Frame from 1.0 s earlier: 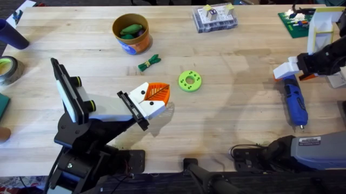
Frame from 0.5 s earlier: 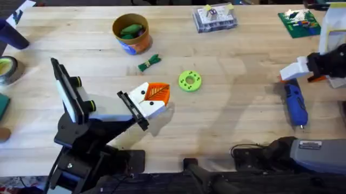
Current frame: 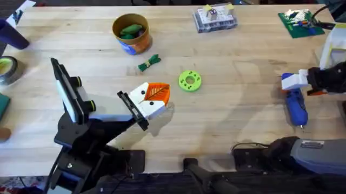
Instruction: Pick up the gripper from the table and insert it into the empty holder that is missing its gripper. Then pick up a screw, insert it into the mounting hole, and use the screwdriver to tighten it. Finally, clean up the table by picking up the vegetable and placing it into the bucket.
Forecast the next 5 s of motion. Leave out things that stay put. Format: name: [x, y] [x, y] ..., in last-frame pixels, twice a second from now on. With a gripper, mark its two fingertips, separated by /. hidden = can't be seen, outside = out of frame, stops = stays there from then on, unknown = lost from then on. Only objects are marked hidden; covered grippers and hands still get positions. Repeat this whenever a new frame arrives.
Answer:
blue electric screwdriver: [295, 100] [295, 100] [294, 100] [293, 99] [305, 81] [332, 65] [333, 45] [280, 34] [204, 34] [151, 41] [142, 38]
robot's right gripper: [284, 90]/[308, 93] [278, 93]/[301, 95] [278, 92]/[300, 95] [289, 92]/[291, 92] [298, 78]/[298, 78] [337, 39]/[337, 39] outside outside [198, 11]/[198, 11] [137, 35]/[137, 35] [127, 39]/[127, 39]

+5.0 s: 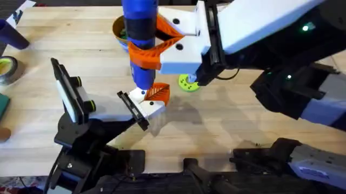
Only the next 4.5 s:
blue electric screwdriver: [142, 38] [139, 37] [137, 38] [136, 39] [136, 40] [136, 41] [136, 41] [138, 26] [173, 17] [223, 52]
robot's right gripper: [127, 39]/[127, 39] [124, 36]/[124, 36] [124, 36]/[124, 36] [124, 37]/[124, 37] [125, 38]/[125, 38] [124, 40]/[124, 40] [123, 38]/[123, 38] [123, 9]/[123, 9] [165, 0]/[165, 0] [216, 48]/[216, 48]

